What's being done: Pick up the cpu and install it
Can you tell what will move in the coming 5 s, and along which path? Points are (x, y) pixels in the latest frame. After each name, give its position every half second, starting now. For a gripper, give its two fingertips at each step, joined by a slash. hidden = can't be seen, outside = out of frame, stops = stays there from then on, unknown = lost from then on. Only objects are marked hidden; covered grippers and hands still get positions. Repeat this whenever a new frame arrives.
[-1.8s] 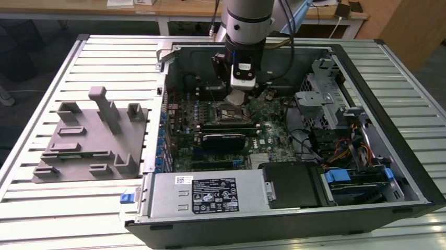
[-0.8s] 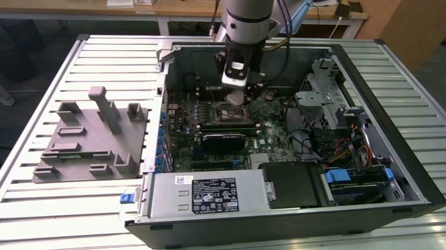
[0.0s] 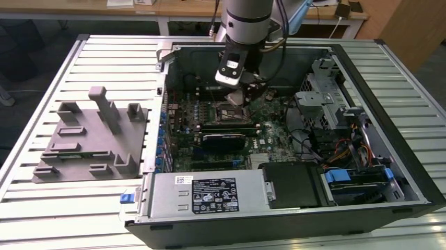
gripper: (245, 107)/(233, 96) (244, 108)/(234, 96) (244, 108)/(235, 96) (244, 109)/(236, 96) (243, 110)/(237, 97) (242, 110)/(237, 97) (241, 111)/(236, 98) (240, 112)/(237, 99) (239, 113)/(236, 100) stops

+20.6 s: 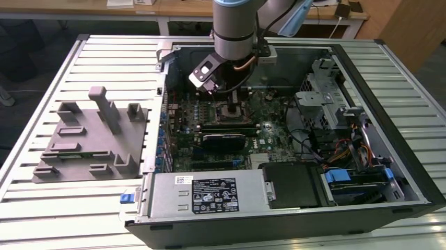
gripper: (232, 116)/(231, 110) (231, 113)/(231, 112) (231, 112)/(231, 112) (231, 112)/(231, 112) (232, 108)/(232, 108) (232, 105)/(232, 104) (233, 101)/(233, 101) stops

